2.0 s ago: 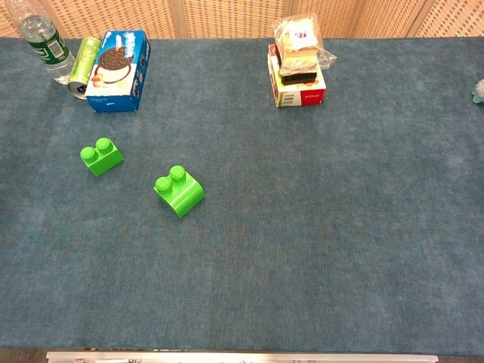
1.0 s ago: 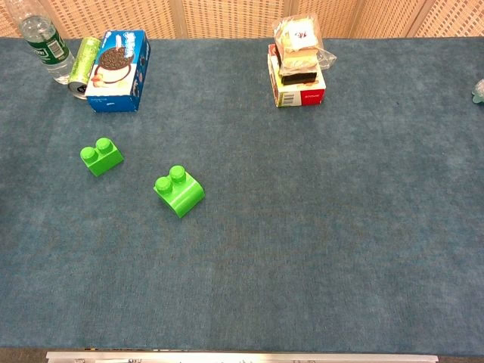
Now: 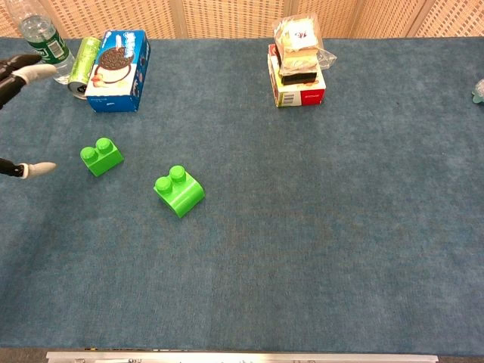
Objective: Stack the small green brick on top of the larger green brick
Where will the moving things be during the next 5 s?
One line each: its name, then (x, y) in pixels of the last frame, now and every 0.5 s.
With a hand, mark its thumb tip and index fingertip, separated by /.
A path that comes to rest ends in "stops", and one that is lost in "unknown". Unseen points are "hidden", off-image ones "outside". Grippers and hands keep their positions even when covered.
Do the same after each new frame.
five-fingered robot hand: (54, 166)/(55, 70) (101, 155)/(109, 67) (114, 157)/(123, 78) (114, 163)/(122, 91) (109, 165)/(115, 94) (105, 166)/(111, 98) (101, 167)/(104, 100) (92, 163)/(92, 97) (76, 159)/(75, 92) (89, 166)/(96, 119) (89, 160)/(95, 134)

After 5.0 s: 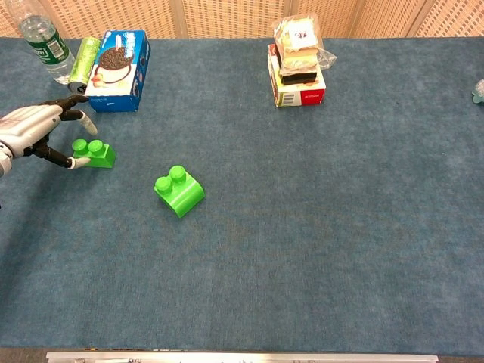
small green brick: (94, 154) (94, 154) (93, 154) (88, 151) (77, 148) (85, 159) (111, 177) (127, 180) (142, 184) (150, 191) (152, 192)
five-fingered robot hand: (89, 160)/(95, 133) (89, 160)/(90, 140) (88, 160)/(86, 141) (84, 158)/(81, 138) (73, 157)/(68, 135) (79, 169)/(77, 144) (103, 187)/(104, 162) (120, 189)/(121, 165) (134, 194)/(135, 169) (143, 200)/(144, 176) (145, 200)/(146, 177)

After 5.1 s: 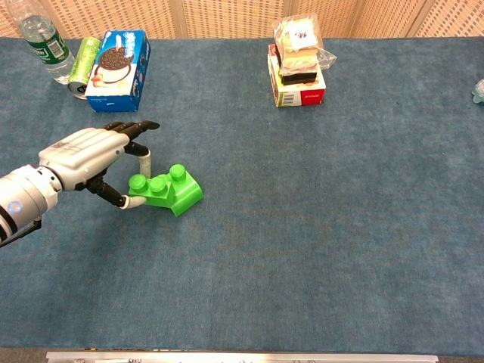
small green brick: (152, 191) (144, 177) (139, 175) (130, 176) (126, 169) (136, 159) (147, 162) (157, 161) (162, 163) (163, 165) (164, 167)
large curved green brick: (178, 191) (174, 182) (173, 181) (173, 184) (172, 186) stops
five-fingered robot hand: (145, 200)/(146, 177) (138, 186)/(137, 164) (133, 184)/(131, 162) (124, 185)/(122, 163) (120, 179)/(118, 156) (131, 169)/(127, 146) (144, 172)/(140, 149) (154, 171)/(149, 148) (158, 172)/(152, 150) (160, 174)/(154, 152) (161, 176)/(155, 154)

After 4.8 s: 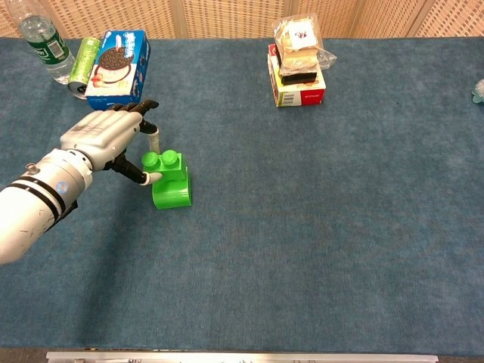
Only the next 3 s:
five-fingered robot hand: (161, 175)/(155, 154) (161, 178)/(156, 156) (163, 180)/(157, 158) (156, 178)/(162, 134) (143, 172)/(155, 111) (71, 143)/(80, 95) outside

